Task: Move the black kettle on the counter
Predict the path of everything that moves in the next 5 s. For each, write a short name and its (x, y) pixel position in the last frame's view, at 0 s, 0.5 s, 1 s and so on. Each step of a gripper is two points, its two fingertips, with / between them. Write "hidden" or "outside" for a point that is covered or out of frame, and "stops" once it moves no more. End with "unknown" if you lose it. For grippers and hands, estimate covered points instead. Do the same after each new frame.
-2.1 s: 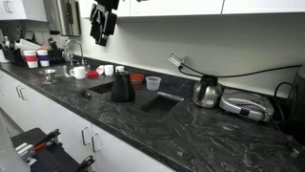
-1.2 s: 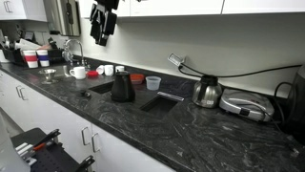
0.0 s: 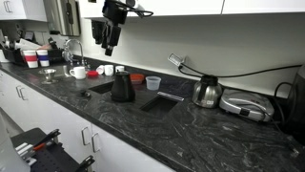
gripper: (109, 55)/(105, 49) (109, 56)/(105, 49) (112, 57)/(110, 51) (112, 57)/(110, 51) (112, 58)/(110, 52) (114, 63)/(117, 57) (114, 62)/(117, 56) (112, 67)/(119, 61) (118, 73)/(129, 69) stops

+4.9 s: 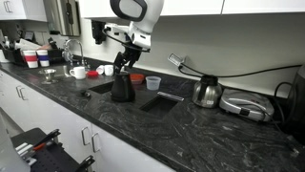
gripper: (118, 73)/(129, 68) (118, 74)/(130, 70) (117, 76)/(131, 73) (118, 78)/(132, 76) stops

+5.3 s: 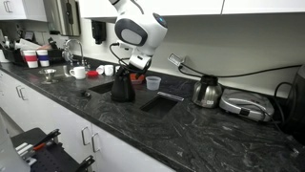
black gooseneck kettle: (123, 87) (123, 87) (123, 87) (124, 87) (125, 87) (124, 86) (120, 87) (112, 84) (101, 79) (87, 78) (80, 78)
gripper: (121, 81)/(135, 79) (122, 84)/(136, 83) (121, 85)/(135, 83) (124, 86)/(133, 85) (127, 86)/(131, 86) (127, 86)/(130, 86) (124, 85)/(127, 84) (117, 81)/(120, 80) (107, 77)/(109, 76) (96, 76)/(99, 75) (89, 76)/(91, 75)

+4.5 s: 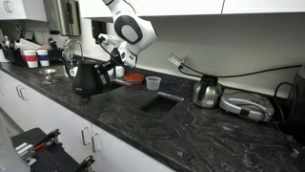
black gooseneck kettle: (88, 78) (80, 78) (76, 77) (78, 76) (79, 74) (79, 75) (72, 72) (71, 72) (74, 75) (75, 76) (76, 77)
gripper: (97, 76)/(99, 75) (89, 76)/(91, 75) (85, 74)/(87, 73) (87, 73)/(89, 73) (88, 71)/(90, 70) (88, 71)/(90, 71) (80, 69)/(82, 69) (78, 69)/(80, 68) (81, 74)/(82, 73) (81, 73)/(84, 71) (79, 67)/(85, 64)

